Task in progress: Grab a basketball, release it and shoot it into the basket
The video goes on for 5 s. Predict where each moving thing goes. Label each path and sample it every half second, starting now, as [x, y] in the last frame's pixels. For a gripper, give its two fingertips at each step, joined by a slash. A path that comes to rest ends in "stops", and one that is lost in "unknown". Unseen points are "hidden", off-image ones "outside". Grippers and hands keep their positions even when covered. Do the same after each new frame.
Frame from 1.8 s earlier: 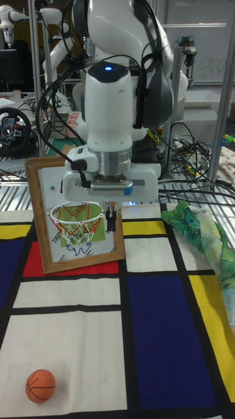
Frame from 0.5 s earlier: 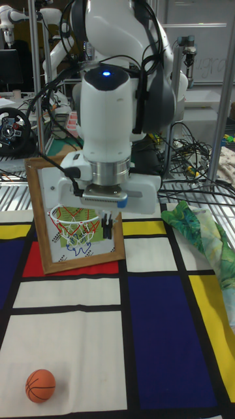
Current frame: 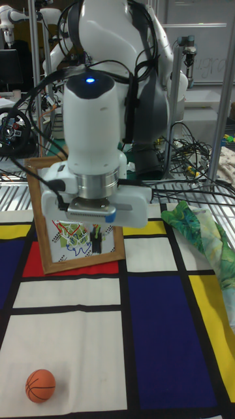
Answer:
robot gripper: [94, 252]/[99, 253] [74, 271]/[79, 272] [65, 279]/[70, 280] [62, 281]/[67, 282] [61, 281]/[66, 282] [59, 284]/[65, 286] [55, 293]/[61, 294] [48, 316]/[53, 318] [40, 343]/[45, 345] [34, 361]/[40, 363] [33, 365]/[39, 367]

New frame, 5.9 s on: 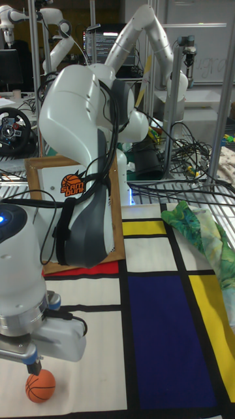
robot gripper: [31, 373]/[37, 374] [28, 375]/[39, 379] [24, 378]/[41, 384] [21, 380]/[43, 389] [18, 382]/[45, 394] [14, 385]/[47, 399] [16, 383]/[52, 396] [21, 377]/[58, 389] [23, 376]/[62, 388] [23, 381]/[61, 392] [22, 385]/[61, 396]

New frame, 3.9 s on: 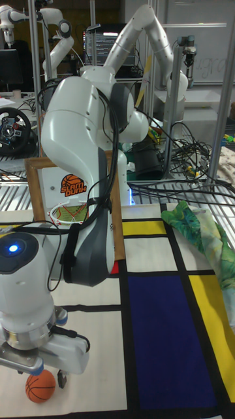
small orange basketball: [40, 386] [40, 386] [40, 386] [40, 386] [40, 386] [40, 387] [42, 384] [42, 366] [43, 345] [45, 327] [44, 321]
robot gripper: [23, 376]/[62, 387] [23, 380]/[61, 391] [22, 384]/[61, 395] [22, 387]/[60, 398] [24, 387]/[58, 397] [27, 388]/[54, 396] [28, 385]/[54, 393] [28, 366]/[55, 374] [29, 345]/[56, 354] [30, 327]/[58, 336] [30, 321]/[57, 330]

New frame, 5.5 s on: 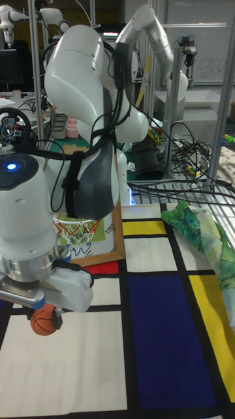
small orange basketball: [44, 320] [44, 320] [44, 320] [44, 319] [45, 313] [44, 286] [46, 252] [58, 237] [66, 228] stops
robot gripper: [30, 320]/[58, 329] [30, 320]/[58, 329] [30, 320]/[58, 329] [30, 320]/[58, 328] [30, 314]/[58, 323] [29, 288]/[58, 294] [31, 253]/[59, 258] [44, 237]/[70, 243] [53, 228]/[78, 233] stops

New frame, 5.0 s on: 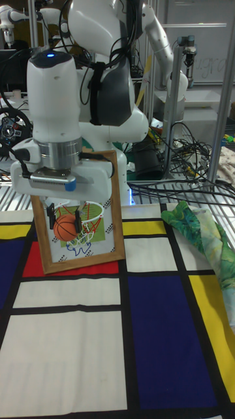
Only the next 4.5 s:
small orange basketball: [66, 228] [67, 220] [69, 208] [72, 206] [75, 204] [83, 261] [92, 318] hidden hidden hidden
robot gripper: [53, 229]/[79, 233] [54, 221]/[79, 224] [56, 209]/[80, 212] [59, 207]/[83, 210] [63, 205]/[86, 208] [61, 206]/[88, 208] [59, 206]/[90, 209] [57, 205]/[91, 209] [55, 204]/[90, 208] [53, 203]/[89, 207]

